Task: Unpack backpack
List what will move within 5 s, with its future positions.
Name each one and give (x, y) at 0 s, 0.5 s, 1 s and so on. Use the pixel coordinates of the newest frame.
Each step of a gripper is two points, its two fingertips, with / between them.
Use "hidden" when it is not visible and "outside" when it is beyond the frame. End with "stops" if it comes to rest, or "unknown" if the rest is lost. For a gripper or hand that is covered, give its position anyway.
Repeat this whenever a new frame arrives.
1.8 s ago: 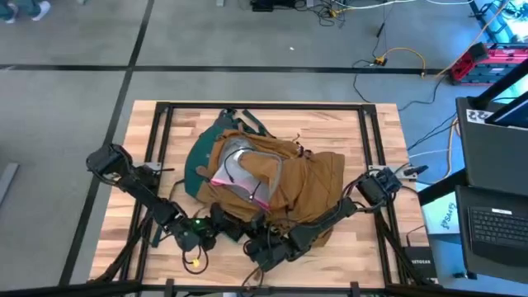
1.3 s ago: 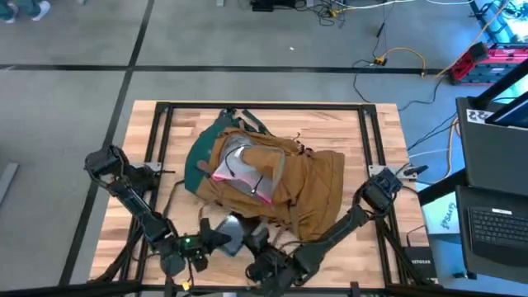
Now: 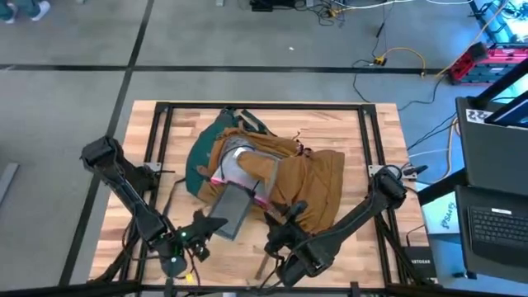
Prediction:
gray tablet: (231, 211) (232, 196) (236, 193) (241, 195) (247, 196) (251, 192) (249, 188) (246, 181) (244, 175) (246, 180) (247, 180)
left gripper: (228, 219)/(227, 222) (229, 205)/(228, 208) (233, 202)/(232, 204) (238, 202)/(237, 204) (243, 194)/(243, 197) (246, 185)/(246, 187) (243, 182)/(242, 185) (238, 178)/(237, 181) (233, 178)/(232, 182) (236, 181)/(235, 184) (237, 180)/(236, 185)
right gripper: (264, 213)/(267, 211) (262, 195)/(266, 194) (259, 184)/(262, 183) (263, 186)/(266, 184) (268, 192)/(271, 191) stops

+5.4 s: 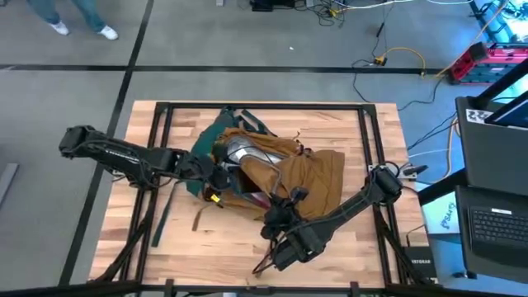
left gripper: (238, 176)/(234, 186) (233, 175)/(230, 186) (225, 174)/(222, 185) (243, 200)/(240, 207) (261, 225)/(259, 230) (267, 221)/(266, 225) (268, 215)/(267, 220) (268, 212)/(266, 217) (269, 213)/(267, 217) (263, 219)/(263, 224) (267, 218)/(266, 223)

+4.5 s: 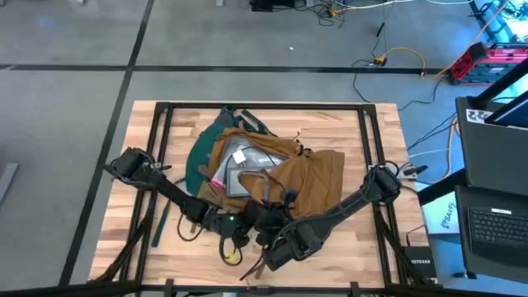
brown and green backpack: (265, 176) (265, 176) (265, 175) (265, 173) (266, 173) (266, 179) (266, 180) (266, 180) (269, 181) (273, 181) (277, 182)
left gripper: (263, 219)/(263, 224) (267, 218)/(266, 223) (269, 214)/(268, 219) (271, 209)/(270, 213) (273, 208)/(272, 211) (273, 220)/(272, 223) (273, 222)/(272, 225) (273, 222)/(272, 226) (269, 222)/(268, 225) (262, 220)/(262, 223) (258, 220)/(258, 222)
right gripper: (261, 200)/(264, 198) (261, 200)/(265, 199) (261, 201)/(266, 199) (261, 201)/(269, 198) (262, 206)/(272, 202) (271, 227)/(282, 221) (273, 229)/(285, 223) (273, 224)/(284, 219) (281, 221)/(288, 218) (290, 220)/(294, 218) (296, 219)/(300, 218)

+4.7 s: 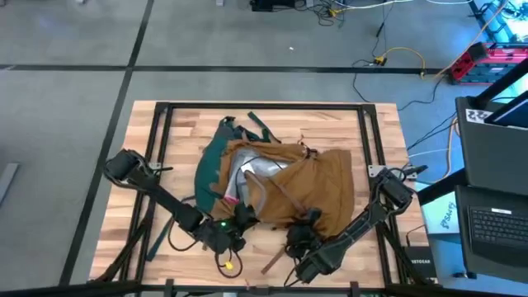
brown and green backpack: (274, 181) (278, 183) (283, 184) (286, 185) (286, 185) (286, 186) (286, 186) (286, 186) (284, 188) (284, 190) (290, 193)
left gripper: (259, 219)/(259, 222) (258, 220)/(258, 223) (257, 221)/(257, 224) (257, 222)/(257, 224) (262, 220)/(262, 222) (266, 218)/(266, 221) (266, 218)/(266, 221) (266, 221)/(266, 224) (266, 231)/(266, 233) (262, 236)/(262, 238) (251, 227)/(252, 230)
right gripper: (292, 219)/(296, 218) (298, 219)/(302, 218) (304, 219)/(307, 217) (308, 219)/(312, 217) (308, 219)/(311, 218) (307, 220)/(310, 218) (305, 222)/(310, 220) (285, 230)/(298, 225) (271, 229)/(285, 223) (270, 224)/(279, 221) (286, 224)/(292, 222)

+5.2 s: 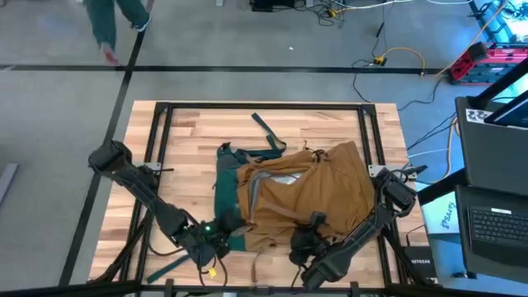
left gripper: (246, 221)/(247, 224) (244, 217)/(245, 220) (242, 214)/(243, 216) (241, 215)/(242, 217) (240, 215)/(240, 218) (239, 215)/(240, 218) (237, 214)/(238, 217) (236, 214)/(237, 216) (235, 213)/(236, 217) stops
right gripper: (296, 224)/(301, 222) (279, 225)/(287, 222) (262, 227)/(272, 221) (240, 221)/(245, 227) (234, 214)/(237, 225) (233, 214)/(236, 224) (233, 215)/(235, 221) stops

